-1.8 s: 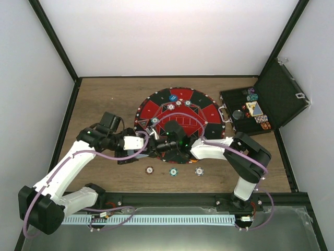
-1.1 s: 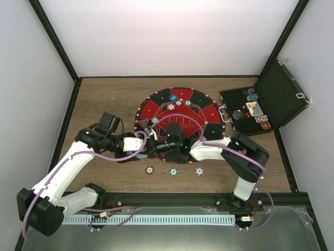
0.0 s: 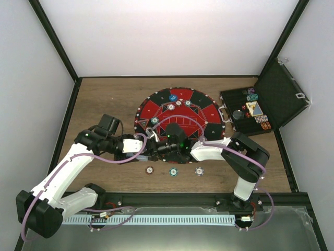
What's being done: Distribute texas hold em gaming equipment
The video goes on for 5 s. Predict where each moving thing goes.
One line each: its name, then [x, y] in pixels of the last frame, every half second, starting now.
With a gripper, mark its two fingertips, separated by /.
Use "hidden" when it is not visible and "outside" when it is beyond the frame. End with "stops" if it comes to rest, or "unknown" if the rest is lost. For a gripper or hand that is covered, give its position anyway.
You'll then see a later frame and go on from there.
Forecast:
deck of blue-backed cards: [138, 155] [138, 155] [137, 155] [136, 154] [136, 152] [134, 152] [134, 152] [133, 151] stops
red face card: hidden hidden [136, 159] [139, 161] [141, 162] stops
robot's left gripper: [138, 146]/[138, 160] [138, 145]/[138, 160] [137, 147]/[137, 161] [137, 147]/[138, 161] [135, 146]/[136, 160] [130, 144]/[132, 158] [131, 145]/[133, 159] [131, 146]/[133, 160] [132, 147]/[133, 161] [131, 144]/[133, 157] [131, 144]/[133, 157]
robot's right gripper: [134, 153]/[138, 157] [133, 153]/[136, 156] [133, 154]/[136, 158] [133, 155]/[135, 157] [131, 156]/[139, 160] [137, 158]/[145, 162] [131, 153]/[140, 157] [126, 152]/[136, 156] [134, 151]/[141, 154] [139, 150]/[144, 153] [142, 152]/[143, 152]

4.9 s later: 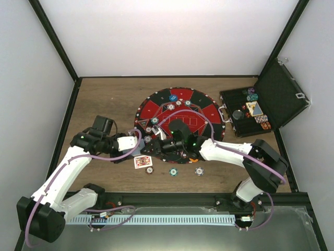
blue-backed playing card: [137, 147] [142, 142] [148, 124] [145, 119] [141, 116] stops
robot's left gripper: [131, 144]/[133, 157] [132, 142]/[135, 156] [127, 147]/[130, 160] [124, 150]/[127, 163] [126, 147]/[130, 161] [127, 145]/[131, 158] stops
robot's right gripper: [141, 151]/[143, 152] [147, 145]/[147, 145] [155, 127]/[155, 127] [141, 113]/[141, 113] [145, 115]/[152, 118] [144, 110]/[153, 113] [134, 140]/[143, 141] [126, 149]/[134, 151] [123, 146]/[131, 148] [132, 143]/[138, 145] [137, 141]/[141, 143]

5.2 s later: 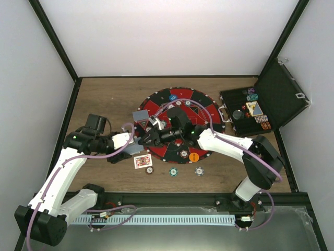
blue-backed playing card: [135, 146] [144, 133] [153, 121] [162, 108] [171, 102] [180, 95] [183, 95] stops
robot's right gripper: [139, 143]/[142, 144] [139, 145]/[139, 145] [145, 138]/[145, 138] [168, 110]/[168, 110] [181, 90]/[181, 90] [185, 92]/[186, 93] [190, 90]/[197, 94] [154, 124]/[165, 129] [132, 148]/[142, 151] [123, 150]/[132, 153] [126, 149]/[134, 152]

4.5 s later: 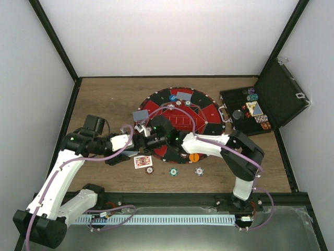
blue-backed playing card: hidden hidden [140, 147] [143, 146] [147, 145] [177, 141] [195, 145] [198, 148] stops
robot's right gripper: [122, 149]/[131, 153] [127, 148]/[135, 152] [133, 146]/[138, 148] [137, 144]/[140, 145] [146, 144]/[146, 144] [178, 135]/[178, 135] [200, 143]/[200, 143] [201, 147]/[205, 149] [202, 135]/[211, 141] [147, 139]/[158, 143] [127, 147]/[137, 151]

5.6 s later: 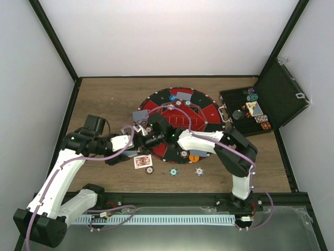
blue-backed playing card: hidden hidden hidden hidden [136, 148] [140, 147] [144, 145] [151, 133] [145, 116] stops
robot's right gripper: [122, 148]/[131, 152] [131, 146]/[136, 149] [126, 147]/[133, 149] [124, 149]/[130, 152] [131, 146]/[137, 148] [137, 143]/[143, 145] [144, 142]/[146, 142] [159, 127]/[159, 128] [149, 111]/[149, 111] [147, 113]/[149, 115] [147, 106]/[157, 109]

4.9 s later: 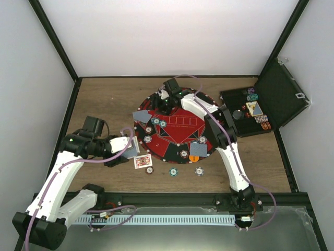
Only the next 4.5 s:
blue-backed playing card: hidden hidden hidden hidden hidden [134, 149] [139, 147] [152, 132] [173, 104] [179, 94]
robot's right gripper: [147, 109]/[156, 112] [145, 120]/[157, 124] [131, 144]/[142, 146] [122, 150]/[132, 153] [126, 148]/[134, 150] [133, 146]/[139, 147] [142, 145]/[144, 145] [155, 132]/[155, 132] [180, 101]/[180, 101] [184, 91]/[184, 91]

